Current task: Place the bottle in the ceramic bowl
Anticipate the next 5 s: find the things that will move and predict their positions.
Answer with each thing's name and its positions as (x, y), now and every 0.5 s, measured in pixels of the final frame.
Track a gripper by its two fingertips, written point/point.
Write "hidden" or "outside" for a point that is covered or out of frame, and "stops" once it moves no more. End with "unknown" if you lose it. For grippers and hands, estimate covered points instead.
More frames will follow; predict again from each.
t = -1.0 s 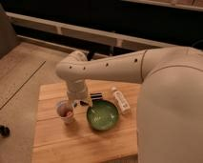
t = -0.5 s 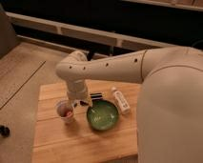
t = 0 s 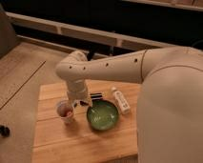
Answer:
robot's right gripper: (73, 105)/(93, 103) (73, 105)/(93, 103) (73, 105)/(93, 103) (74, 94)/(93, 91) (94, 84)/(112, 80) (97, 88)/(114, 85) (108, 93)/(123, 89) (118, 93)/(133, 90) (120, 94)/(135, 92) (122, 93)/(137, 92) (115, 92)/(129, 90)

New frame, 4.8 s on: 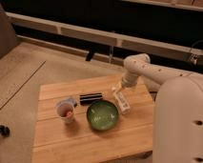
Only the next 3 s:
white plastic bottle: (121, 101) (121, 101) (120, 101) (120, 101) (123, 94) (114, 96) (105, 101)
robot's right gripper: (117, 91)/(132, 89) (112, 95)/(126, 93) (109, 98)/(122, 97) (116, 98)/(120, 97) (123, 88)/(124, 88) (113, 90)/(114, 90) (103, 96)/(105, 96)

